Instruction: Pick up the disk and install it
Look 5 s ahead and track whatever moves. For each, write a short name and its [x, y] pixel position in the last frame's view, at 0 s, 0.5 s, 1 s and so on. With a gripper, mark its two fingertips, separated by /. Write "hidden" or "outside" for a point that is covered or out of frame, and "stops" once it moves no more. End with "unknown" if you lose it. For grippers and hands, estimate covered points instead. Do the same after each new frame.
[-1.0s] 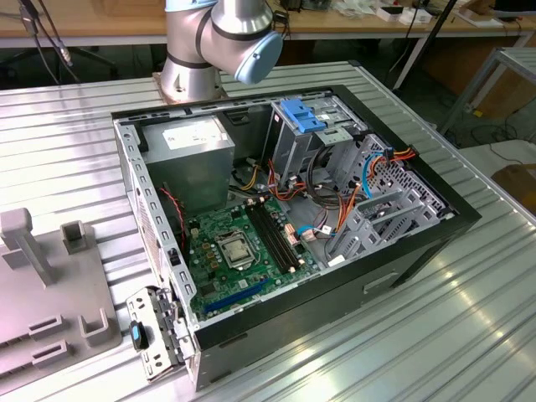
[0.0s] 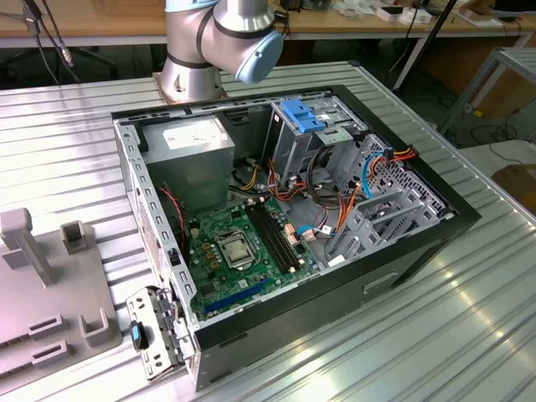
hard disk in blue caddy: hidden hidden [4, 80] [12, 65] [27, 58] [41, 56] [69, 54] [101, 53] [132, 52] [156, 51] [185, 51]
gripper: outside outside outside outside outside outside outside/[11, 4] outside/[62, 9] outside/[103, 11] [131, 0]/[139, 13] [163, 3]/[172, 15]

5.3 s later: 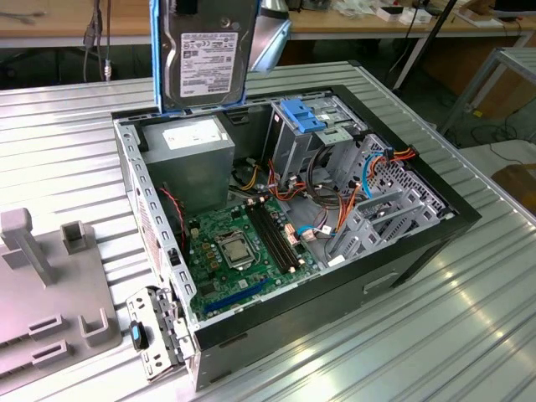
hard disk in blue caddy: [204, 51] [231, 51] [245, 55] [251, 61] [255, 67] [259, 74] [263, 82] [267, 89] [272, 97] [279, 104] [285, 112]
gripper: [181, 4]/[190, 16] [213, 5]/[223, 17] [226, 13]/[236, 25] [232, 24]/[242, 36] [237, 33]/[247, 45] [241, 40]/[251, 52] [243, 46]/[254, 58] [247, 56]/[257, 68] [250, 61]/[260, 73] [259, 72]/[270, 85] [269, 78]/[280, 92]

